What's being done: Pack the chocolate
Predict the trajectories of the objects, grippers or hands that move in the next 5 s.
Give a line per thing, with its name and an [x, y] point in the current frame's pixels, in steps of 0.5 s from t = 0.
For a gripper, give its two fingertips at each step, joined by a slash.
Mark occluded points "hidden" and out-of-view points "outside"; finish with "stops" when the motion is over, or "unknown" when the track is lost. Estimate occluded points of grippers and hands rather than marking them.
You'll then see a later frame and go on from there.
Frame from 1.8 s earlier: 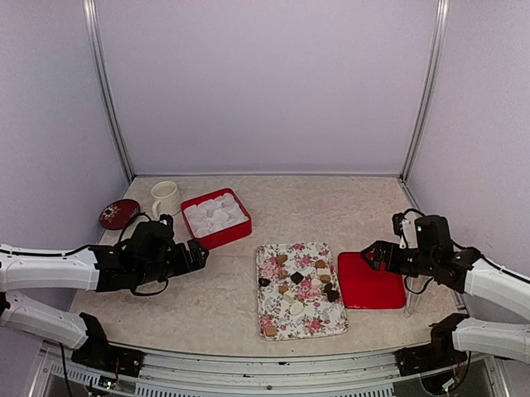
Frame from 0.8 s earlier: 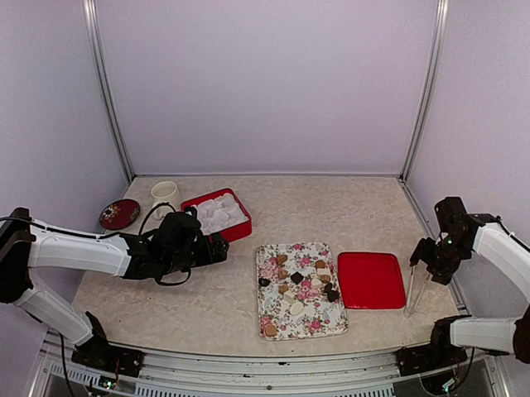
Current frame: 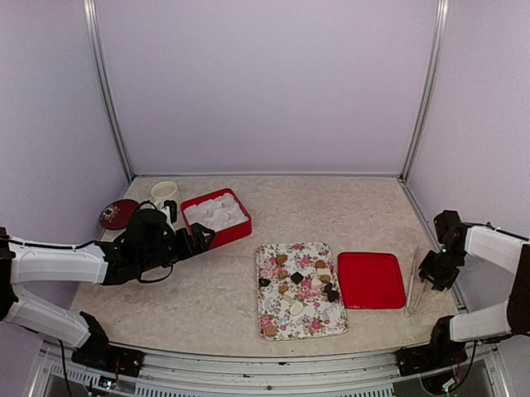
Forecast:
white-handled metal tongs: [416, 282] [423, 259] [415, 230] [376, 198] [337, 193] [315, 198] [303, 200] [296, 203] [295, 208] [286, 207] [270, 211]
robot's left gripper: [189, 244]/[213, 233] [186, 240]/[210, 228] [180, 223]/[199, 212] [205, 219]/[215, 221] [270, 235]/[283, 252] [294, 225]/[310, 244] [301, 229]/[309, 246] [301, 243]/[305, 253] [297, 235]/[304, 247] [296, 235]/[301, 242] [272, 230]/[279, 236]
robot's right gripper: [424, 280]/[433, 287] [431, 280]/[432, 281] [429, 234]/[430, 234] [372, 194]/[372, 194] [329, 188]/[329, 188] [307, 196]/[307, 195] [295, 197]/[295, 197] [286, 200]/[285, 200] [286, 205]/[286, 205] [292, 212]/[291, 210] [339, 206]/[342, 206]

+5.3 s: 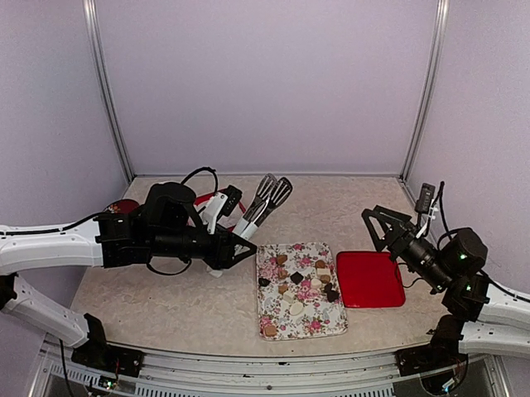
white-handled metal tongs: [249, 224] [233, 245] [242, 276] [261, 284] [266, 287] [269, 286] [271, 285] [265, 263] [242, 228] [217, 215] [208, 209]
dark square chocolate: [296, 278] [296, 278] [296, 278] [296, 278] [296, 278] [296, 277] [298, 275] [292, 248] [265, 209] [234, 197] [222, 193]
robot's left gripper: [245, 243]/[255, 249] [226, 262]/[238, 269] [229, 291]/[240, 301] [251, 297]/[261, 308] [252, 299]/[261, 310] [252, 296]/[262, 306] [257, 299]/[264, 307] [255, 280]/[262, 287] [224, 228]/[232, 230] [200, 222]/[207, 223] [203, 222]/[211, 222]
robot's right gripper: [364, 212]/[375, 209] [354, 236]/[374, 230] [359, 238]/[375, 236] [359, 245]/[373, 242] [360, 248]/[373, 245] stops

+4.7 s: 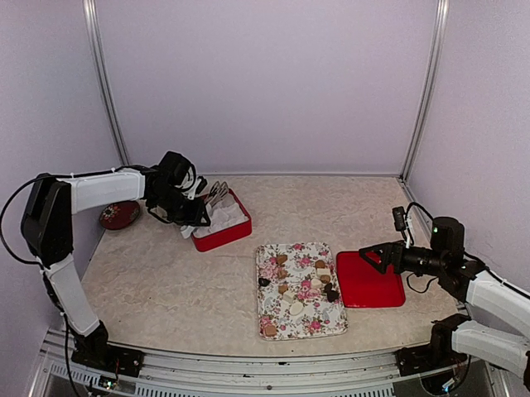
white-handled metal tongs: [205, 208] [209, 210] [210, 211] [212, 203] [215, 204] [223, 254] [229, 285] [234, 291] [238, 292] [230, 266] [214, 218]
dark square chocolate: [219, 191] [224, 194] [224, 195] [227, 200] [229, 205] [229, 205] [229, 205] [229, 205] [229, 205] hidden hidden
dark round chocolate: [264, 282] [264, 282] [264, 282] [264, 282] [264, 282] [264, 282] [264, 282] [264, 282] [265, 282] [254, 252] [233, 197]
robot's left gripper: [201, 223]/[209, 224] [204, 224]/[211, 225] [204, 224]/[211, 225] [203, 222]/[213, 222] [208, 214]/[219, 216] [207, 276]/[217, 283] [215, 299]/[224, 308] [219, 305]/[227, 313] [224, 306]/[232, 315] [224, 296]/[231, 303] [210, 237]/[218, 239]

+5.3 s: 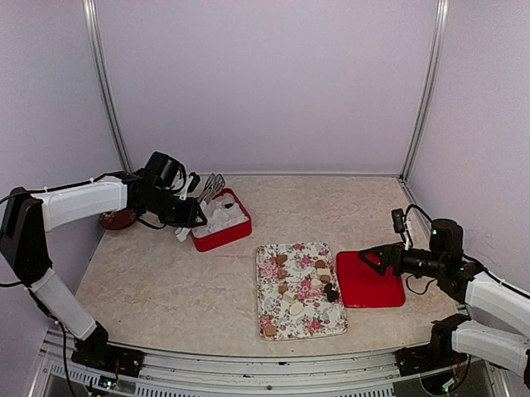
white-handled metal tongs: [201, 206] [212, 221] [218, 217] [218, 217] [221, 211] [241, 226] [275, 276] [284, 306] [286, 304] [281, 302] [281, 299]
dark round chocolate: [214, 184] [227, 203] [233, 200] [235, 206] [235, 212] [234, 211] hidden [234, 211] stops
robot's left gripper: [198, 222]/[206, 222] [207, 238]/[215, 238] [214, 232]/[221, 232] [213, 233]/[223, 233] [210, 227]/[220, 227] [234, 240]/[244, 247] [264, 292]/[268, 304] [270, 312]/[273, 324] [269, 308]/[273, 319] [264, 307]/[267, 318] [263, 304]/[267, 315]

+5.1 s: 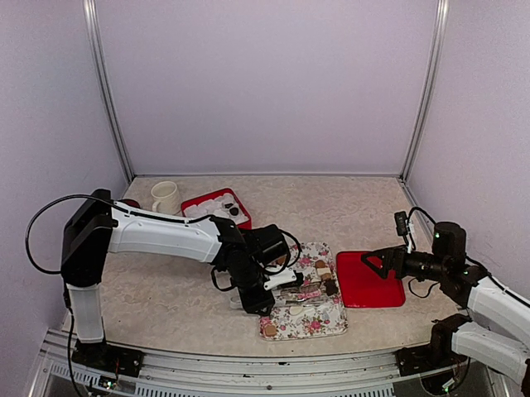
white-handled metal tongs: [281, 299] [288, 294] [292, 296] [294, 298] [277, 283] [241, 234] [214, 225] [209, 227] [211, 233] [213, 231] [218, 230]
dark chocolate piece: [332, 290] [332, 290] [332, 291] [331, 292] [313, 276] [271, 219] [238, 206] [230, 209] [233, 217] [235, 218] [238, 222]
robot's left gripper: [263, 303]/[267, 315] [271, 298]/[275, 310] [277, 303]/[280, 315] [279, 303]/[282, 313] [268, 300]/[271, 310] [229, 248]/[235, 254] [203, 241]/[210, 243] [204, 245]/[210, 246] [205, 251]/[211, 252] [207, 247]/[215, 248] [207, 244]/[215, 245]

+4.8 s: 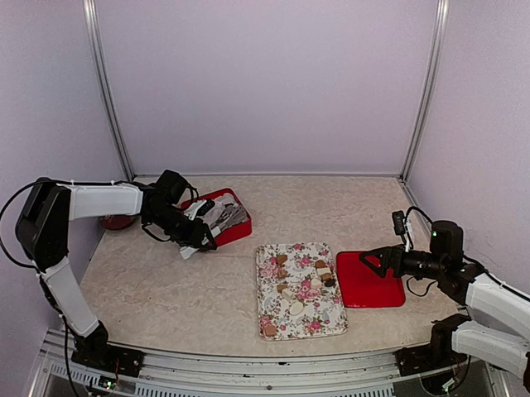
white-handled metal tongs: [214, 230] [226, 231] [238, 256] [248, 298] [253, 305] [255, 301] [247, 272] [199, 227] [192, 230] [197, 238] [198, 239]
white chocolate piece: [287, 294] [287, 294] [287, 294] [287, 294] [288, 293] [288, 290] [278, 256] [219, 204] [210, 210] [216, 221] [218, 222]
robot's left gripper: [208, 247]/[216, 248] [205, 229]/[214, 231] [228, 276]/[237, 285] [234, 312]/[242, 323] [241, 316]/[249, 327] [242, 320]/[248, 329] [240, 293]/[247, 301] [187, 230]/[195, 232] [188, 247]/[196, 247] [194, 256]/[201, 256] [193, 256]/[202, 256]

